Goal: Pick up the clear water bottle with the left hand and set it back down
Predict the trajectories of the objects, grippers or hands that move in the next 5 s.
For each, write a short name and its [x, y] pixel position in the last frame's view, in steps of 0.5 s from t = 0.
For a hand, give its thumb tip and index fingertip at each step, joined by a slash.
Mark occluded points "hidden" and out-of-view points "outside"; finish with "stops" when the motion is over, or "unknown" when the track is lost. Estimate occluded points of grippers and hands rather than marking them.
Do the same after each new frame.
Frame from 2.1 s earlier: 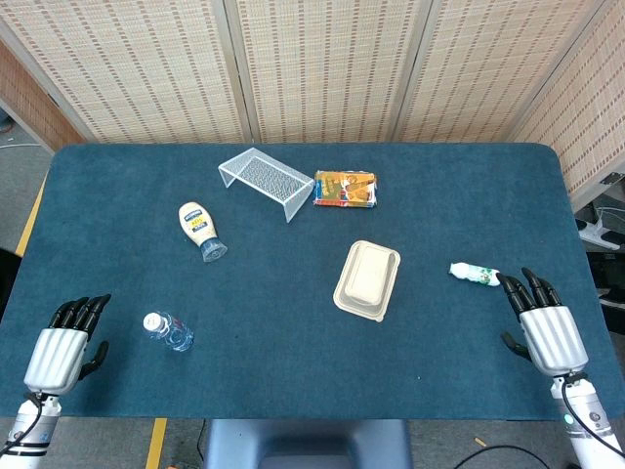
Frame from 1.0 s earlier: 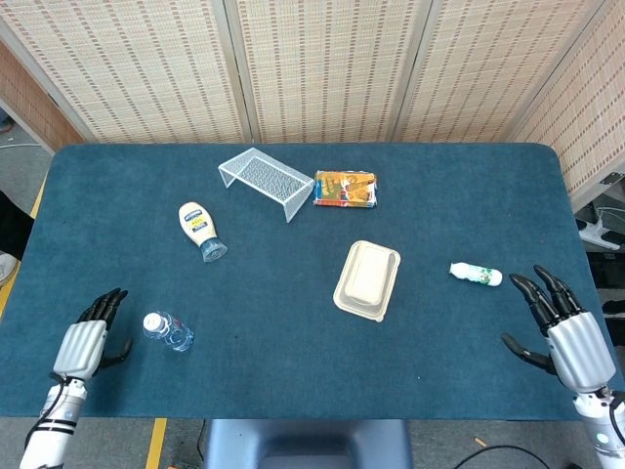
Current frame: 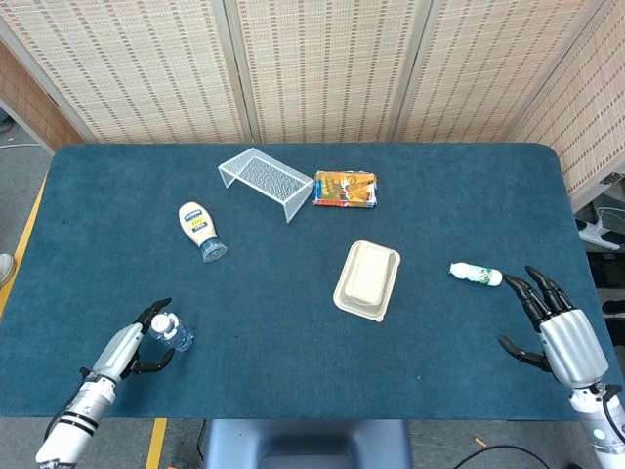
clear water bottle: [174, 331] [187, 328] [174, 317] [145, 285] [158, 288] [145, 284] [137, 284] [166, 291] [150, 282] [160, 286] [157, 290]
left robot hand: [173, 349]/[171, 299] [197, 339]/[192, 295] [186, 319]/[167, 291] [153, 299]/[155, 267] [161, 288]/[161, 262] [154, 287]/[149, 260] [148, 293]/[146, 262] [170, 290]/[165, 265] [160, 283]/[142, 257] [169, 287]/[162, 262] [167, 290]/[152, 265]
right robot hand: [499, 337]/[503, 276] [497, 338]/[499, 277] [496, 338]/[497, 277] [495, 338]/[495, 276] [493, 341]/[489, 277] [491, 341]/[487, 278] [492, 342]/[487, 279] [494, 342]/[489, 279] [507, 334]/[511, 271] [500, 337]/[502, 273] [497, 337]/[499, 273]

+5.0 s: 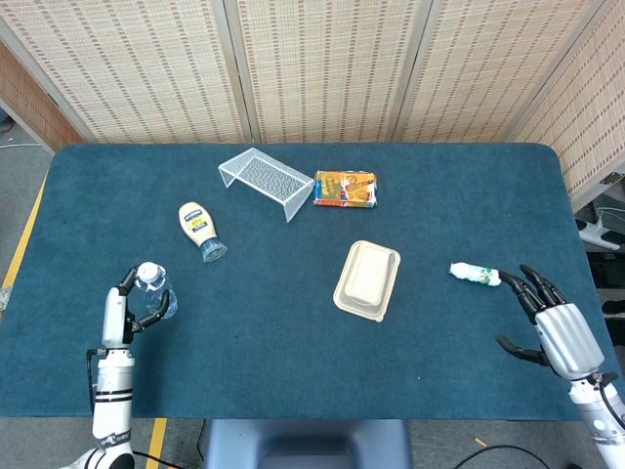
clear water bottle: [157, 290] [162, 296] [165, 300] [167, 303] [164, 301] [167, 300] [160, 292] [165, 290] [158, 292] [161, 294] [163, 294]
left robot hand: [167, 290]/[152, 265] [172, 296]/[154, 273] [173, 299]/[157, 277] [177, 304]/[169, 281] [178, 305]/[171, 273] [179, 306]/[166, 267] [171, 300]/[158, 258] [171, 297]/[154, 252] [159, 289]/[140, 243] [160, 297]/[146, 247] [134, 306]/[134, 258]
right robot hand: [497, 337]/[499, 273] [496, 338]/[496, 274] [495, 340]/[494, 275] [495, 340]/[494, 276] [495, 341]/[493, 277] [494, 342]/[492, 278] [493, 342]/[491, 278] [492, 343]/[488, 278] [490, 344]/[486, 279] [489, 345]/[484, 280] [488, 345]/[482, 282]

